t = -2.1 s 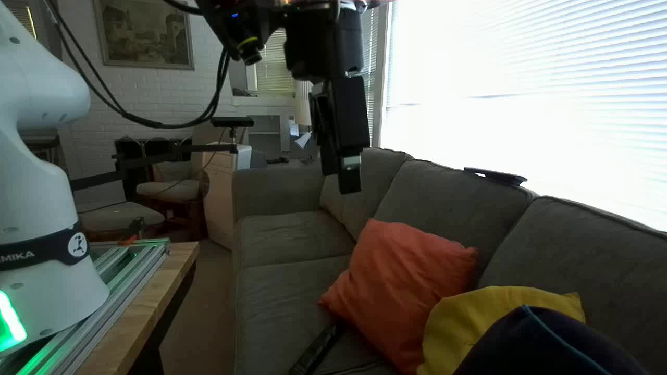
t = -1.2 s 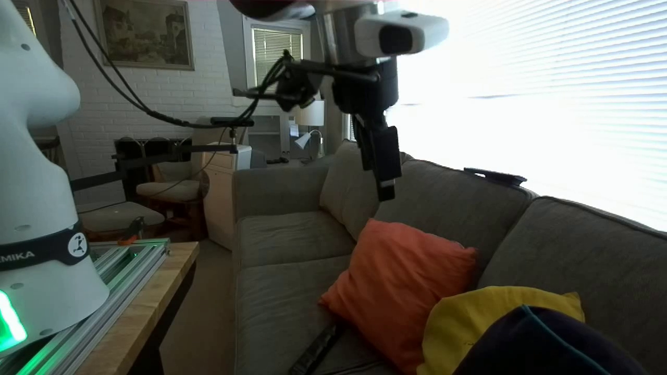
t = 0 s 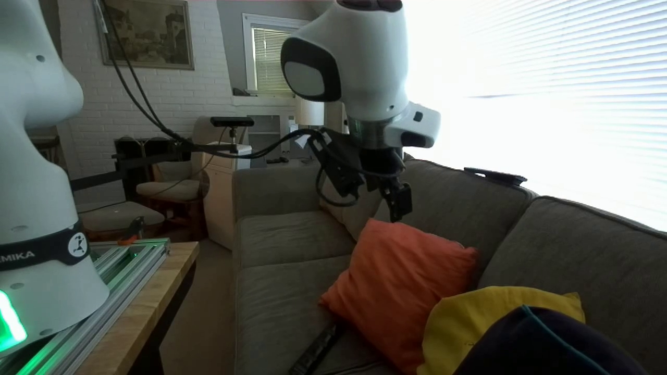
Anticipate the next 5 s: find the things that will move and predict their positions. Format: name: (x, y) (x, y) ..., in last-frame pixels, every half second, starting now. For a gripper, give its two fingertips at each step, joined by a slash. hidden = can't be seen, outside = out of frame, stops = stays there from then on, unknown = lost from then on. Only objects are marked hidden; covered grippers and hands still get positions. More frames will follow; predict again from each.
gripper: (394, 220)/(373, 192) (387, 229)/(363, 206) (411, 239)/(387, 221) (427, 246)/(402, 229) (437, 273)/(413, 256) (418, 291)/(399, 272) (417, 250)/(399, 229) (421, 256)/(402, 235) (419, 265)/(401, 244) (418, 267)/(408, 256) (416, 259)/(415, 258)

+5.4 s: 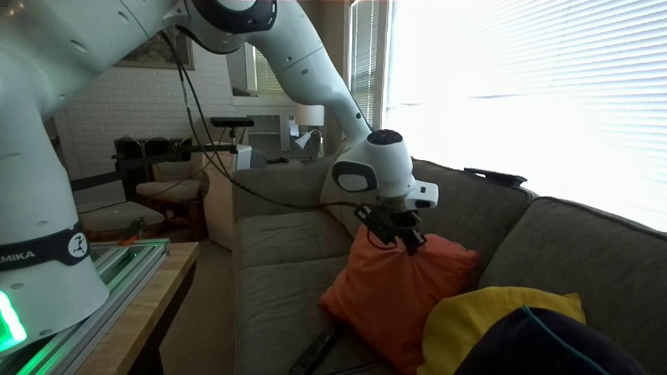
orange pillow: (398, 291) (393, 282) (385, 274) (375, 272) (370, 282) (369, 293) (391, 296) (400, 297) (397, 302) stops
gripper: (412, 253)/(411, 252) (407, 245)/(406, 244) (404, 223)/(403, 222) (408, 220)/(406, 219) (431, 229)/(429, 230) (438, 239)/(437, 240) (441, 259)/(440, 259) (457, 277)/(454, 276) (454, 265)/(441, 258) (411, 261)/(396, 247) (413, 287)/(395, 268)

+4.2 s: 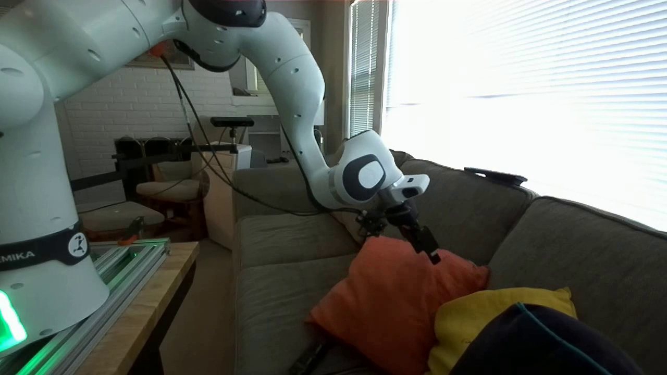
orange pillow: (396, 304) (396, 304) (396, 304) (396, 305) (396, 307) (396, 306) (391, 305) (376, 312) (363, 319) (363, 321) (363, 327)
gripper: (436, 261)/(420, 251) (409, 268)/(394, 252) (411, 297)/(392, 276) (403, 308)/(385, 284) (403, 311)/(394, 298) (396, 300)/(395, 299) (384, 285)/(384, 285) (374, 272)/(373, 272) (360, 280)/(360, 279) (370, 300)/(367, 297) (413, 289)/(397, 278)

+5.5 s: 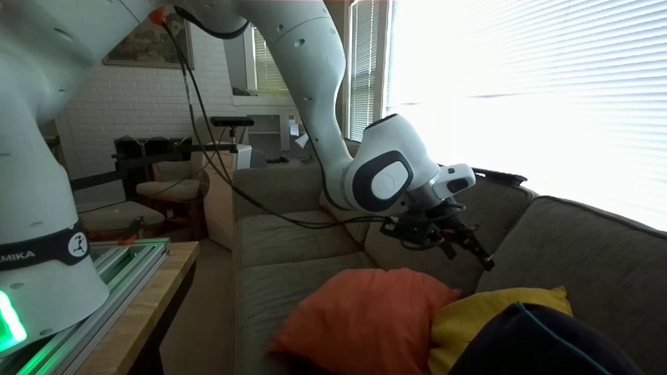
yellow pillow: (499, 347) (499, 347) (499, 347) (497, 347) (499, 342) (505, 331) (511, 315) (512, 293) (513, 264) (507, 220) (457, 189)
navy pillow with teal piping: (540, 371) (540, 371) (540, 371) (539, 371) (522, 364) (492, 350) (456, 339) (427, 332) (415, 330) (421, 332) (446, 341)
gripper: (487, 266)/(453, 257) (540, 284)/(502, 278) (507, 326)/(479, 312) (494, 340)/(481, 329) (484, 314)/(484, 314) (476, 277)/(475, 277) (472, 237)/(472, 237) (477, 194)/(477, 194) (489, 157)/(489, 157) (488, 105)/(488, 105) (448, 87)/(448, 87)

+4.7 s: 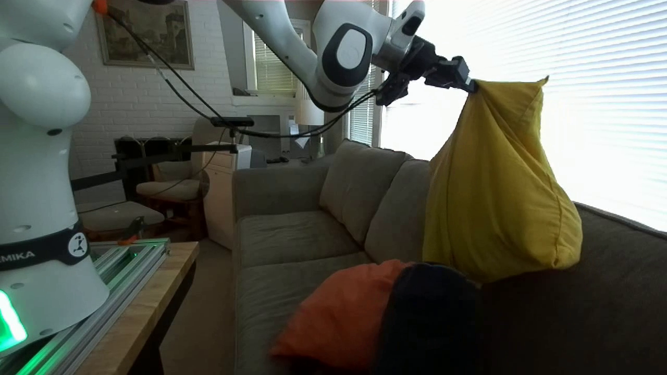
yellow pillow: (499, 192) (425, 187) (422, 200) (416, 228) (404, 221) (353, 199) (386, 220) (401, 243) (401, 253) (404, 261) (404, 266)
navy pillow with teal piping: (429, 334) (459, 346) stops
gripper: (475, 88)/(475, 88) (427, 93)/(426, 93) (425, 103)/(425, 103) (407, 131)/(406, 131) (382, 124)/(381, 124) (361, 103)/(361, 103) (367, 110)/(366, 110) (375, 148)/(375, 148) (393, 152)/(393, 151) (418, 162)/(414, 160) (424, 164)/(416, 160)

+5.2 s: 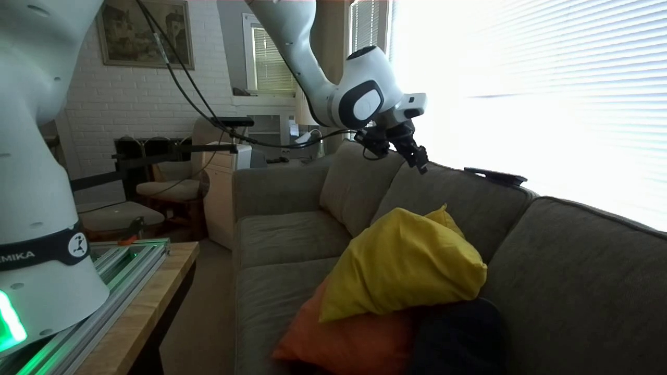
yellow pillow: (404, 266) (404, 266) (404, 266) (404, 266) (401, 266) (392, 255) (380, 236) (372, 224) (371, 239) (373, 258) (374, 261)
gripper: (424, 171)/(414, 165) (456, 226)/(438, 212) (425, 256)/(413, 237) (421, 266)/(414, 250) (419, 264)/(418, 259) (392, 231)/(392, 230) (376, 193)/(376, 193) (366, 175)/(366, 174) (367, 198)/(367, 197) (379, 241)/(379, 238) (410, 231)/(406, 218)

